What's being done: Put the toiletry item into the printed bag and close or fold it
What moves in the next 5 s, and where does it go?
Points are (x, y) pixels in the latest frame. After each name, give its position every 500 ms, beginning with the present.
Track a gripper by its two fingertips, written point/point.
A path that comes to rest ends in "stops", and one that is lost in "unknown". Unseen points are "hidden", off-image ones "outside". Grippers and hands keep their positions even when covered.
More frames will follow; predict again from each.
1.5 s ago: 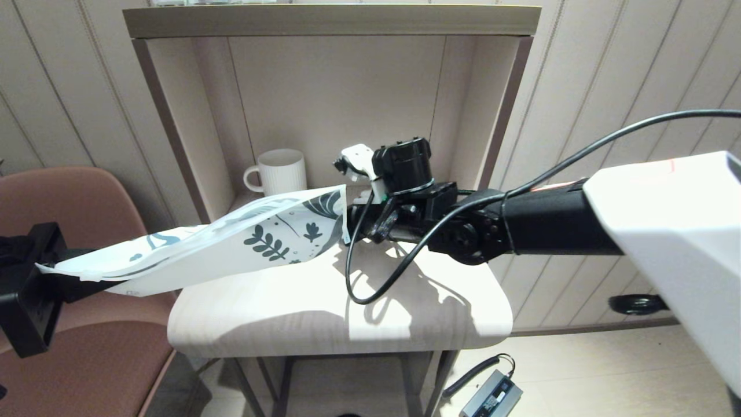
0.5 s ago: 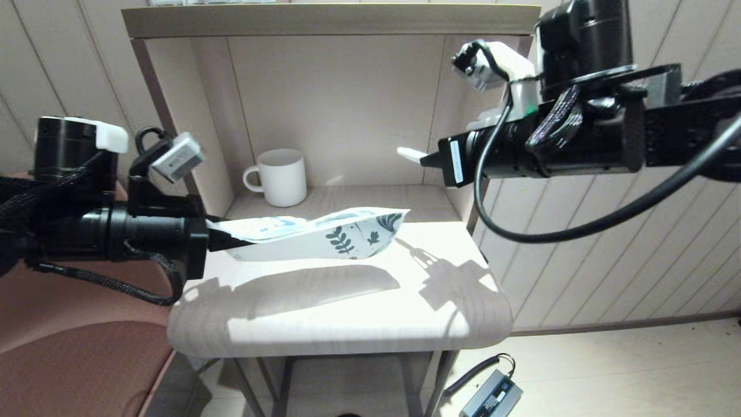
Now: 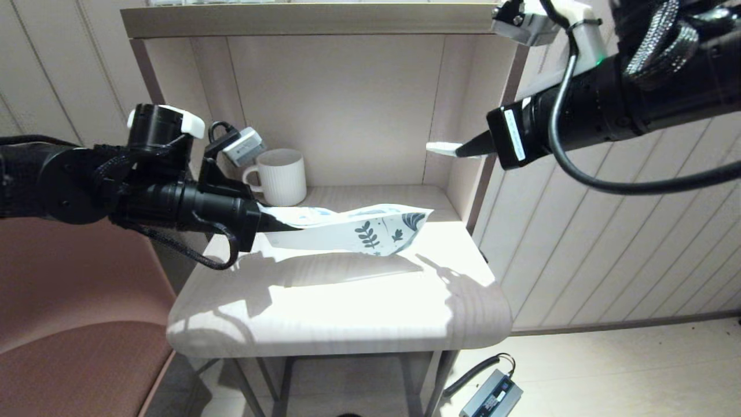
white leaf-printed zipper bag: (344, 231) (348, 232) (351, 234) (351, 235) (351, 236) (352, 237) (357, 240) (360, 240) (360, 240) (362, 246) (366, 257)
small white toiletry item: (447, 149) (431, 181) (414, 212) (400, 226) (397, 225) hidden hidden hidden hidden hidden hidden
robot's left gripper: (302, 221)/(303, 222) (313, 228)/(313, 229) (314, 231)/(315, 232) (313, 231)/(314, 231) (313, 229)/(314, 230) (316, 230)/(316, 230) (321, 235)/(322, 236) (325, 244)/(326, 245) (325, 245)/(325, 246) (325, 258)/(325, 259) (326, 258)/(327, 259)
robot's right gripper: (459, 153)/(463, 152) (431, 199)/(435, 197) (426, 222)/(430, 219) (413, 231)/(417, 228) (407, 223)/(411, 220) (403, 226)/(407, 223) (391, 226)/(395, 223) (388, 227)/(391, 224) (384, 228)/(388, 225) (381, 227)/(387, 222) (366, 238)/(397, 214)

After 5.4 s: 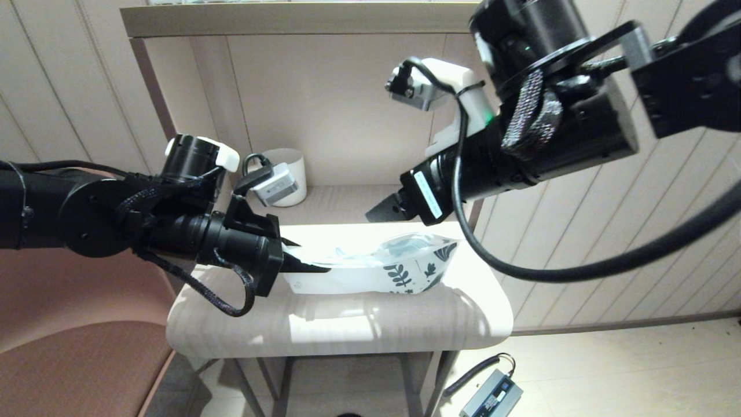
white leaf-printed zipper bag: (369, 265) (379, 265) (389, 265) (397, 265) stops
robot's left gripper: (329, 262)/(329, 263) (337, 265)/(337, 267) (337, 251)/(337, 252) (343, 257)/(343, 258) (349, 258)/(349, 259) stops
robot's right gripper: (367, 218)/(410, 187) (366, 222)/(416, 178) (366, 210)/(384, 192) (349, 221)/(353, 216) (324, 252)/(326, 250) (316, 245)/(318, 243) (304, 273)/(330, 236) (292, 282)/(330, 229) (290, 285)/(333, 227) (292, 286)/(335, 226) (288, 282)/(334, 221)

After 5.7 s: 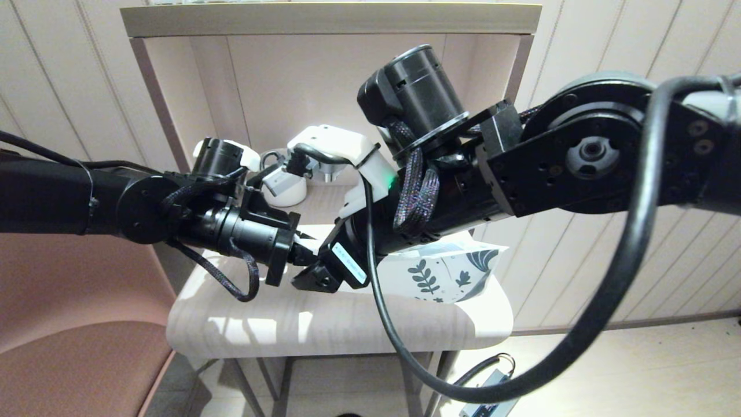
robot's right gripper: (293, 285)/(338, 223) (308, 268)/(329, 238) (318, 252)/(320, 249) (327, 256)/(329, 253) (343, 258)/(345, 255) (374, 256)/(376, 253) (408, 258)/(410, 255) (435, 256)/(437, 254) (447, 249)/(449, 246) (458, 246)/(460, 243) (467, 249)/(469, 247)

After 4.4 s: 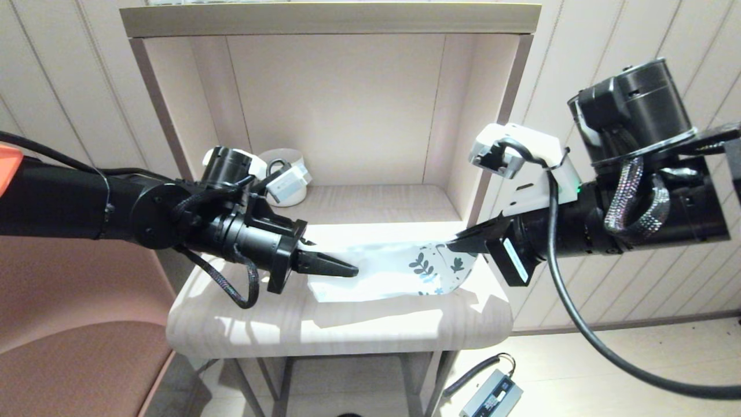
white leaf-printed zipper bag: (390, 271) (389, 272) (389, 272) (388, 272) (387, 271) (385, 270) (378, 257) (372, 244) (366, 236) stops
robot's left gripper: (351, 265)/(351, 266) (351, 266)/(351, 267) (351, 266)/(351, 267) (351, 266)/(351, 267) (351, 267)/(351, 268) (351, 268)/(351, 269) (351, 269)/(351, 270) (340, 247)/(340, 247) (331, 233)/(331, 234) stops
robot's right gripper: (456, 245)/(457, 243) (467, 250)/(469, 247) (468, 247)/(470, 244) (465, 247)/(466, 244) (459, 250)/(461, 247) (458, 251)/(460, 248) (450, 257)/(470, 229) (477, 242)/(507, 203) (567, 239)/(585, 211) (596, 244)/(597, 242) (596, 255)/(597, 253)

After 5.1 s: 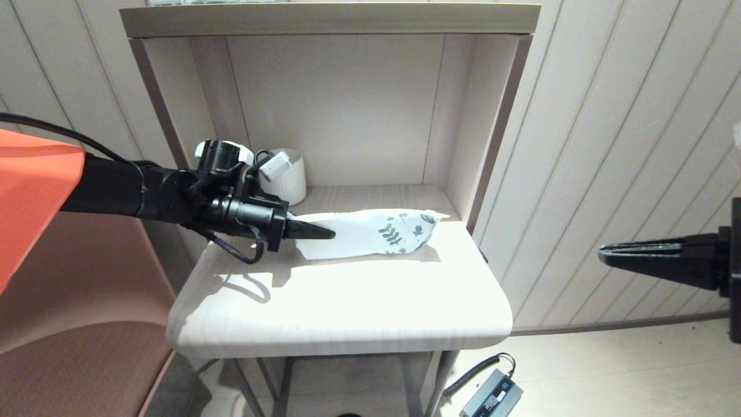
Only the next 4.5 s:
robot's left gripper: (332, 231)/(333, 232) (327, 217)/(333, 228) (293, 192)/(299, 207) (261, 203)/(262, 204) (165, 270)/(165, 271) outside outside outside outside outside
robot's right gripper: (596, 255)/(597, 254) (598, 259)/(599, 257) (609, 266)/(610, 264) (624, 267)/(625, 265) (675, 314)/(677, 313) (662, 397)/(664, 397) outside outside stops

